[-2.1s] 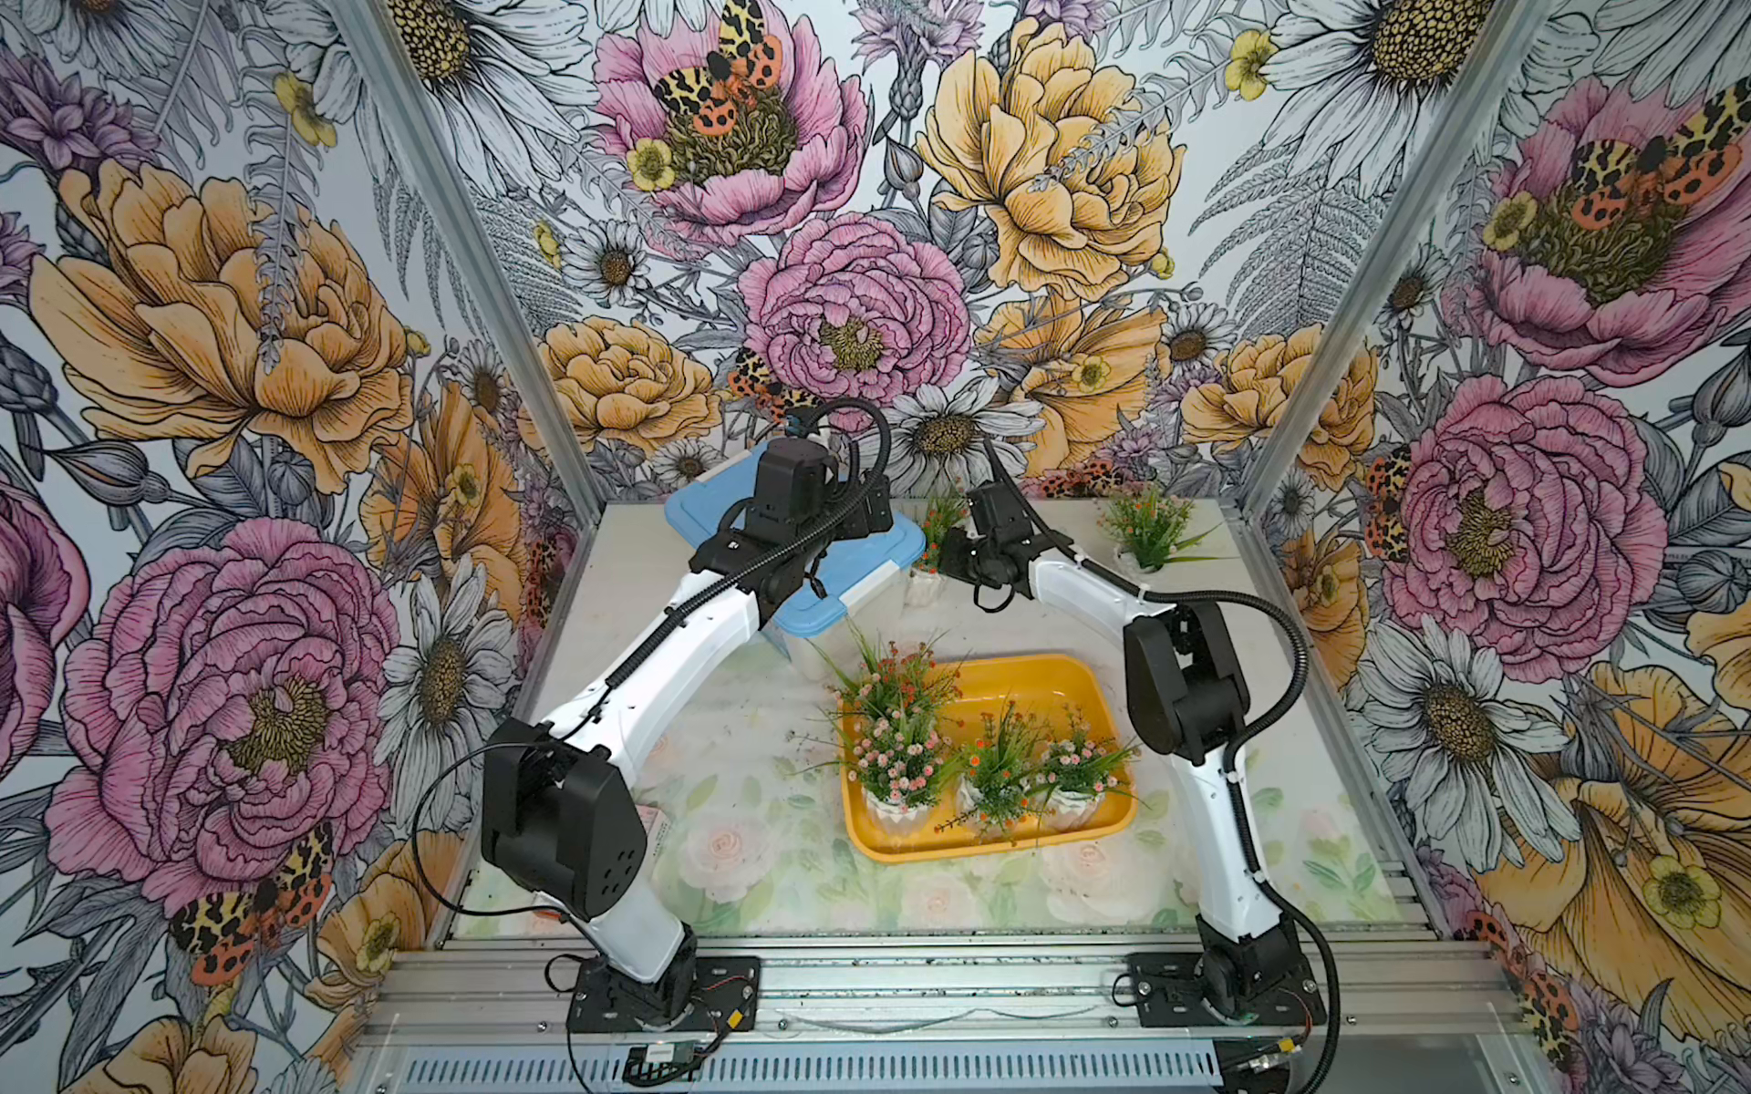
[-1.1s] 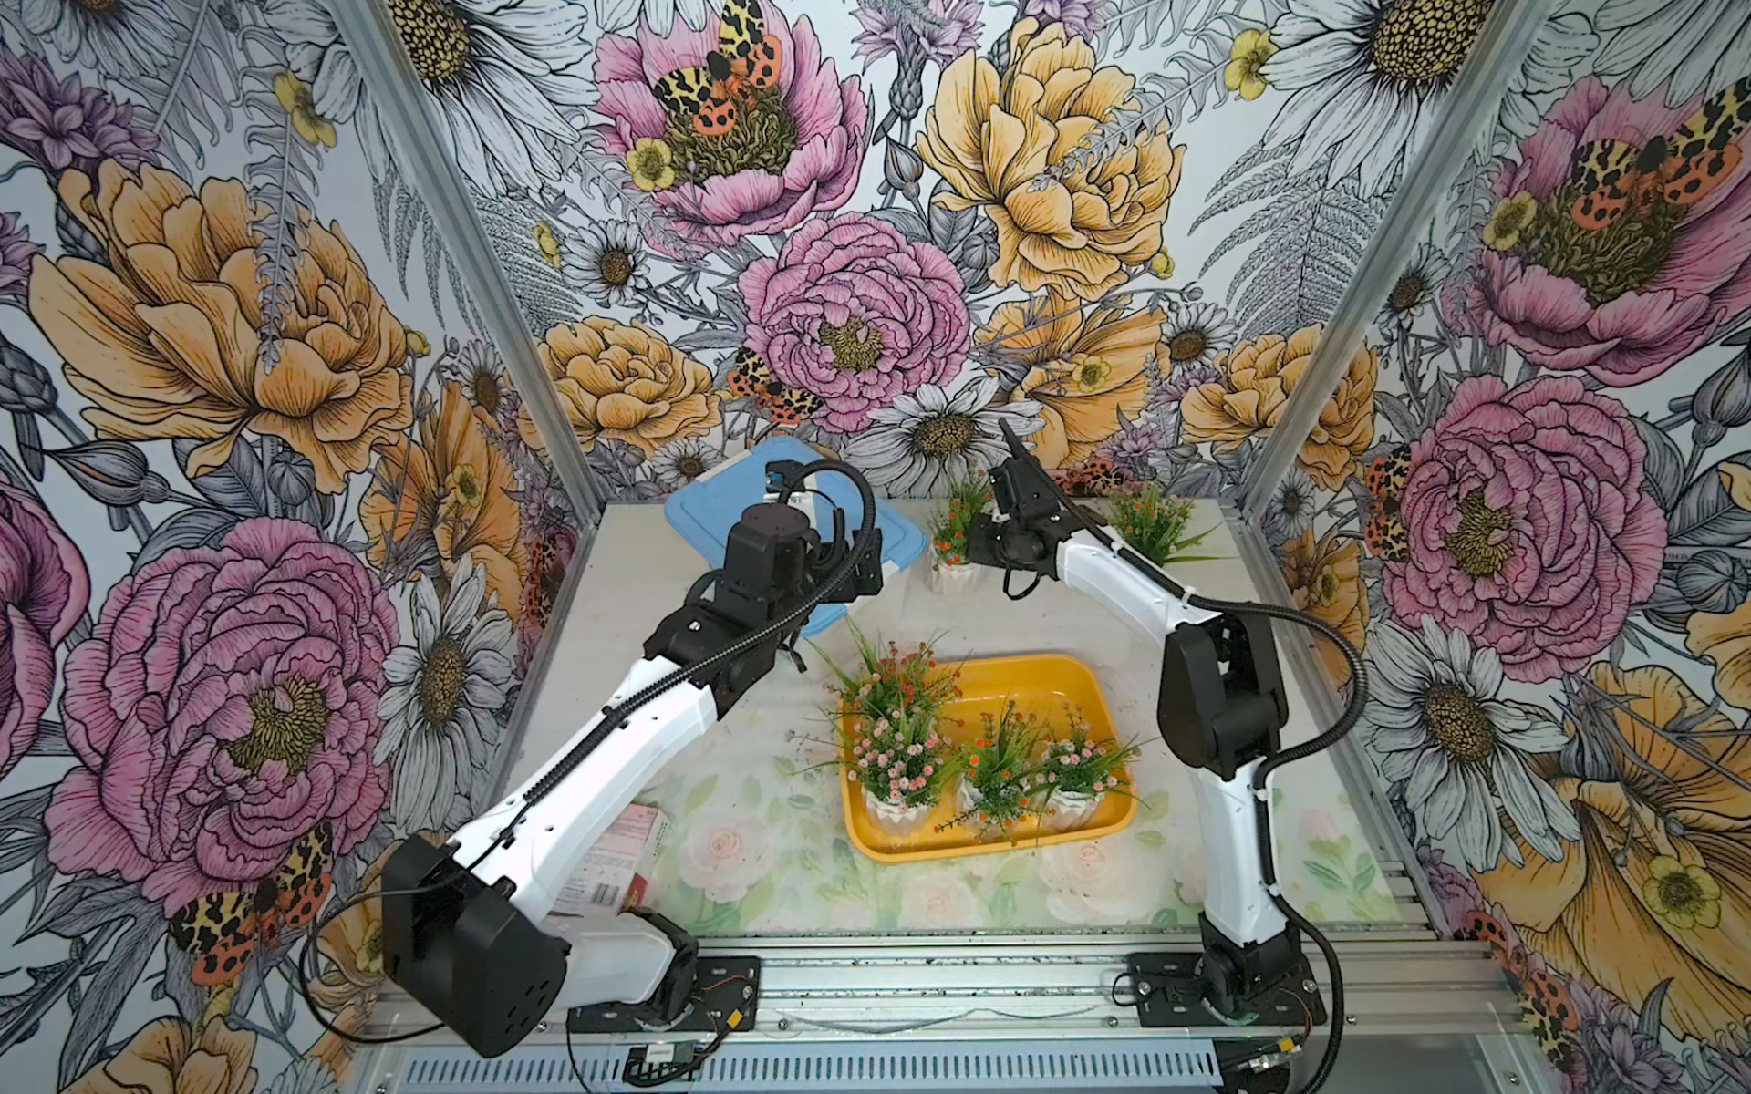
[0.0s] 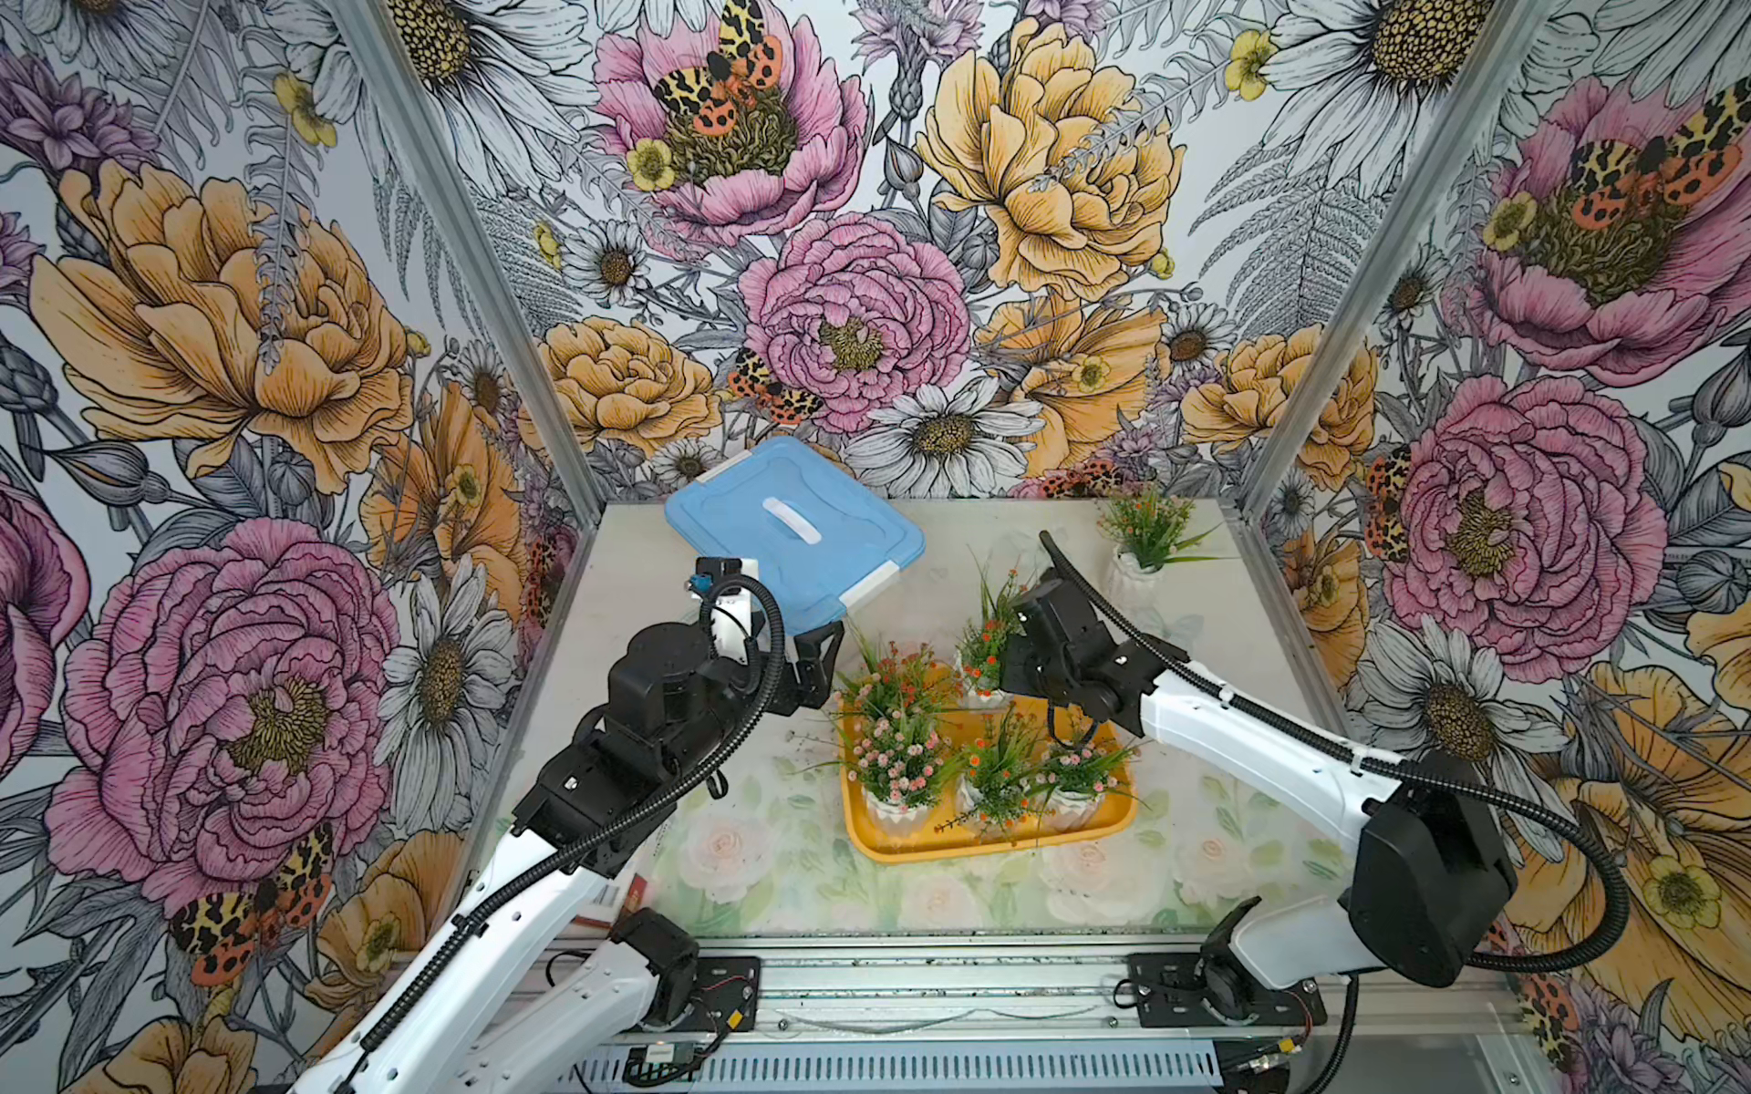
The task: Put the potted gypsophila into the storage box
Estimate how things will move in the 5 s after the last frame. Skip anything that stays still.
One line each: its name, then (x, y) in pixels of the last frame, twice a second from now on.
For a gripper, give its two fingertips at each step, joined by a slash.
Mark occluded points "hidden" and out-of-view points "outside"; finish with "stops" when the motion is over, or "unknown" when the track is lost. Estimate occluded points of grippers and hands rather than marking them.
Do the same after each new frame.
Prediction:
potted gypsophila with orange-red flowers: (990, 654) (993, 670) (1001, 693) (982, 685) stops
robot's left gripper: (767, 617)/(841, 629) (758, 642)/(831, 652) (772, 646)/(845, 656) (759, 642)/(835, 650) (773, 640)/(848, 648) (830, 582)/(902, 594) (895, 533)/(964, 545) (950, 508)/(1016, 522) stops
robot's right gripper: (1012, 661)/(1018, 662) (1017, 675)/(1022, 677) (1028, 704)/(1033, 705) (993, 699)/(998, 700) (986, 683)/(1018, 692) (1070, 630)/(1105, 650) (1134, 598)/(1182, 640) (1147, 574)/(1184, 614) (1139, 568)/(1169, 602) (1148, 570)/(1159, 584) (1144, 569)/(1154, 580)

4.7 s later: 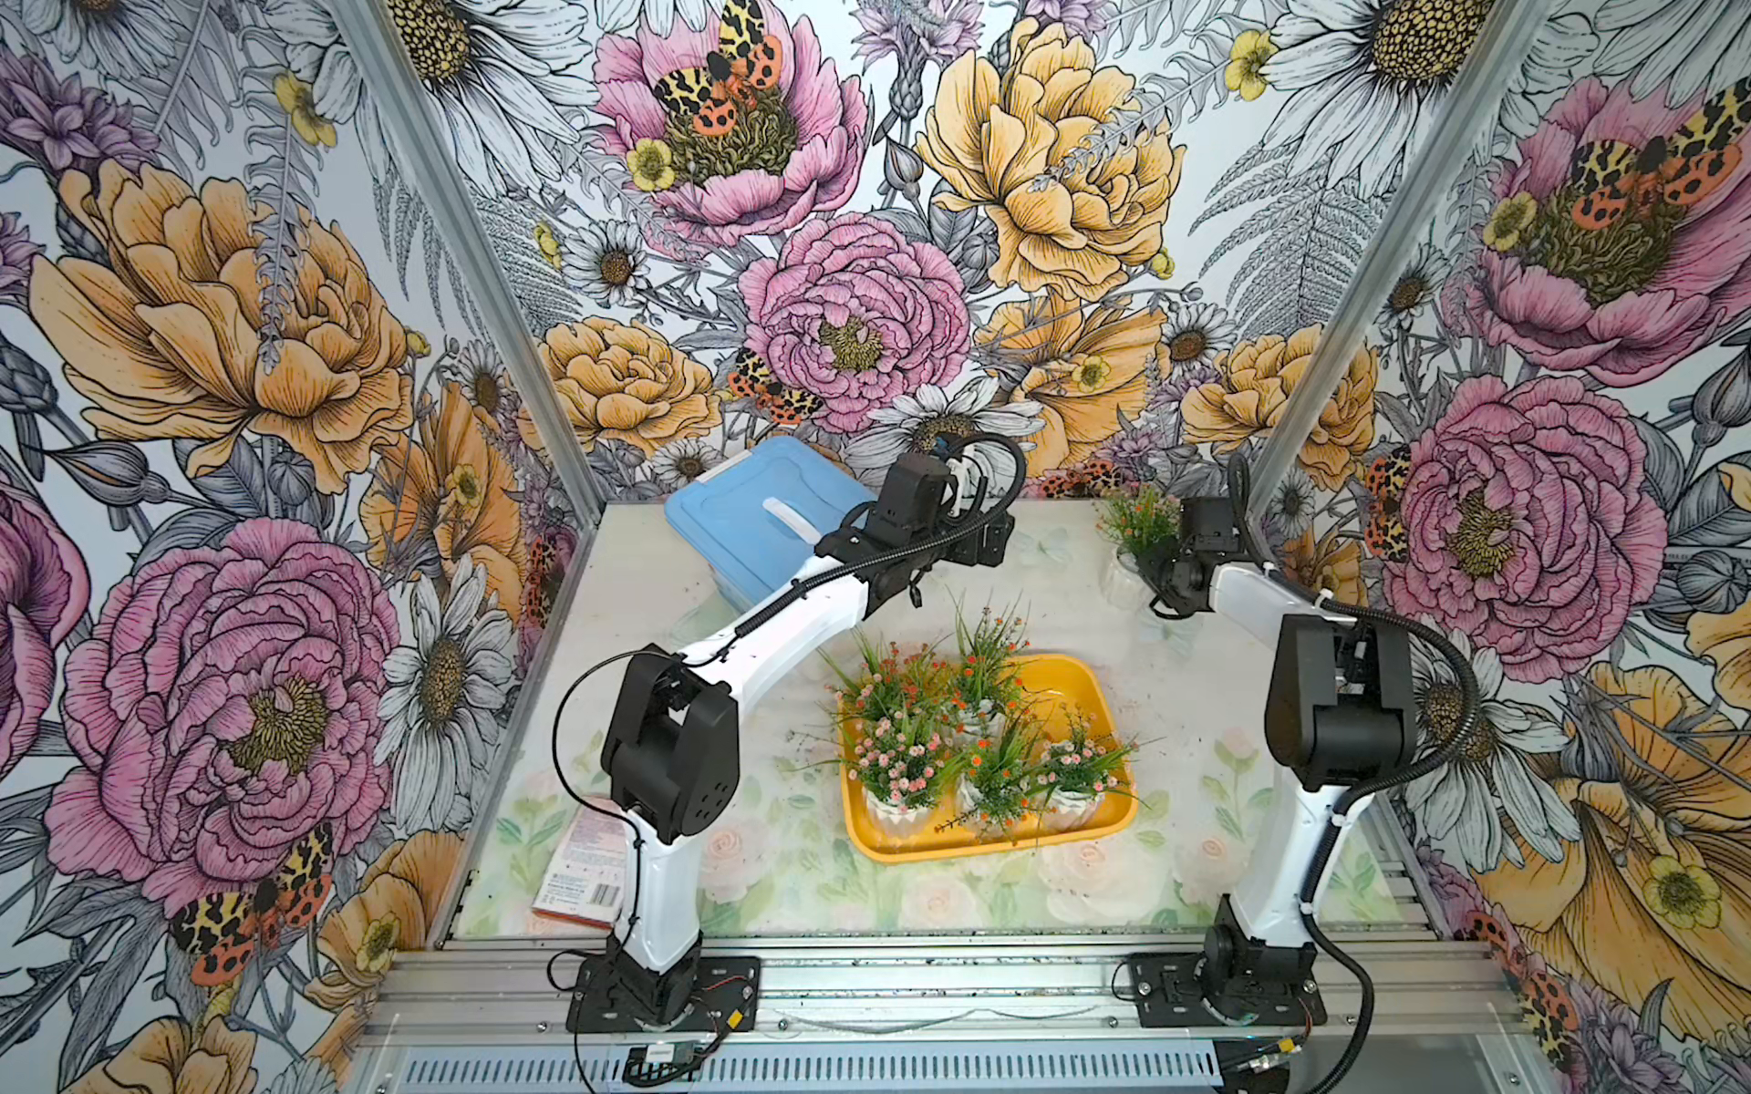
potted gypsophila with pink flowers: (1135, 547) (1122, 552) (1111, 565) (1092, 562) (1061, 607) (1049, 652) (1049, 676) stops
robot's left gripper: (947, 510)/(1012, 522) (944, 521)/(1008, 533) (947, 522)/(1012, 535) (937, 540)/(1005, 557) (895, 575)/(965, 591) (861, 596)/(933, 608) (840, 605)/(913, 613) (824, 612)/(898, 618) (780, 598)/(855, 596) (727, 576)/(801, 569) (658, 620)/(731, 603)
robot's right gripper: (1148, 569)/(1158, 581) (1145, 571)/(1152, 579) (1146, 580)/(1151, 585) (1127, 580)/(1132, 584) (1085, 625)/(1090, 628) (1079, 677)/(1085, 680) (1078, 695)/(1084, 697) (1068, 692)/(1086, 699) (1081, 646)/(1120, 664) (1147, 611)/(1214, 648) (1248, 628)/(1322, 671)

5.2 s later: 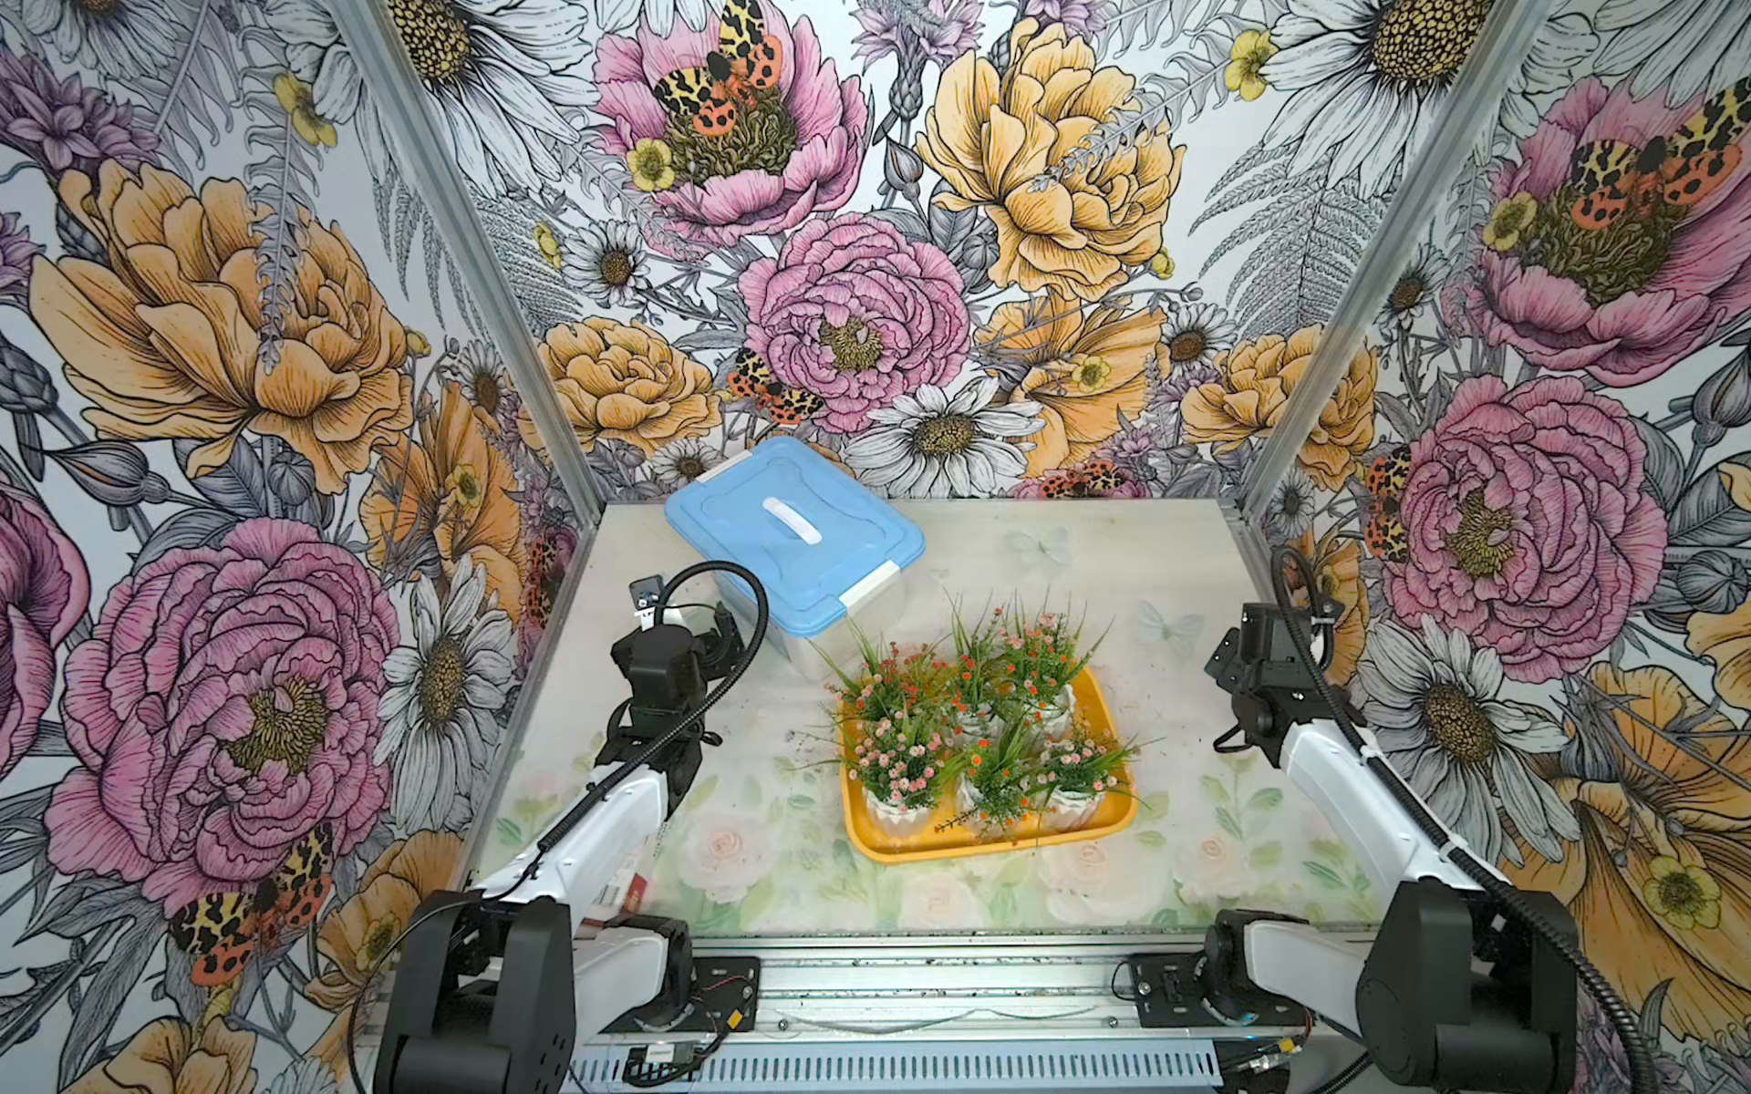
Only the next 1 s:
robot's right gripper: (1243, 651)/(1316, 694) (1222, 647)/(1294, 684) (1169, 640)/(1240, 660)

